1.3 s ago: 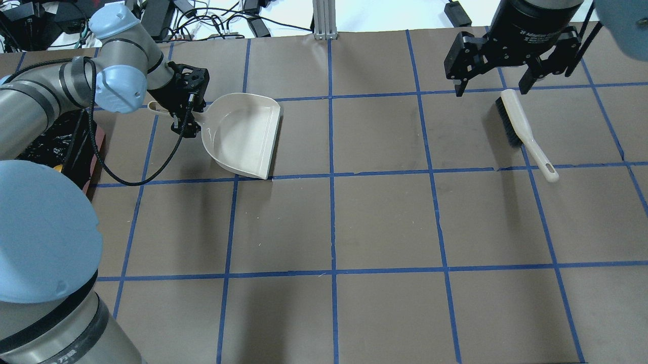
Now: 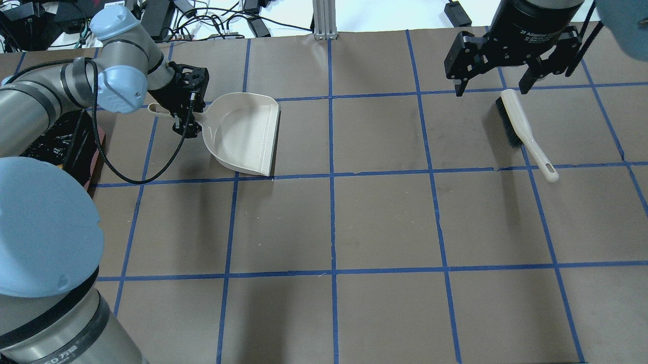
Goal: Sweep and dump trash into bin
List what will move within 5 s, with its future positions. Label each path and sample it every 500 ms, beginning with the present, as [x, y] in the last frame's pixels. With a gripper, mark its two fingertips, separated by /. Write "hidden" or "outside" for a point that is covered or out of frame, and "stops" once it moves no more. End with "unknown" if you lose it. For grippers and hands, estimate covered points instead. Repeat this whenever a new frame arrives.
robot's left gripper: [207, 131]/[206, 134] [208, 122]/[203, 141] [202, 106]/[197, 132] [183, 71]/[180, 102] [178, 56]/[188, 87] [169, 59]/[195, 84] [183, 90]/[224, 106] [185, 121]/[234, 130] [165, 127]/[215, 133] [132, 116]/[183, 117] [133, 110]/[185, 104]
robot's right gripper: [459, 92]/[518, 90] [459, 92]/[519, 91] [452, 91]/[511, 90] stops

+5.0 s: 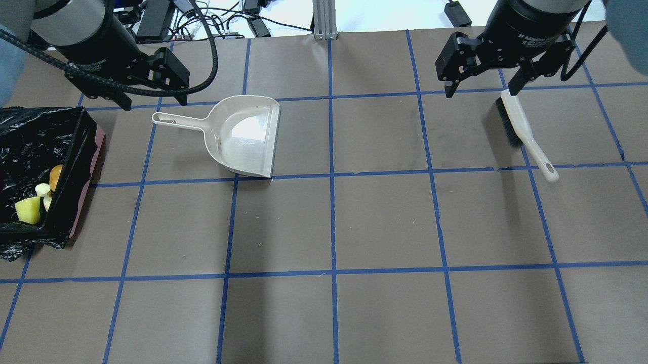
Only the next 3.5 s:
robot's left gripper: [134, 110]/[185, 104] [157, 99]/[208, 96] [164, 102]/[215, 99] [155, 104]/[206, 103] stops

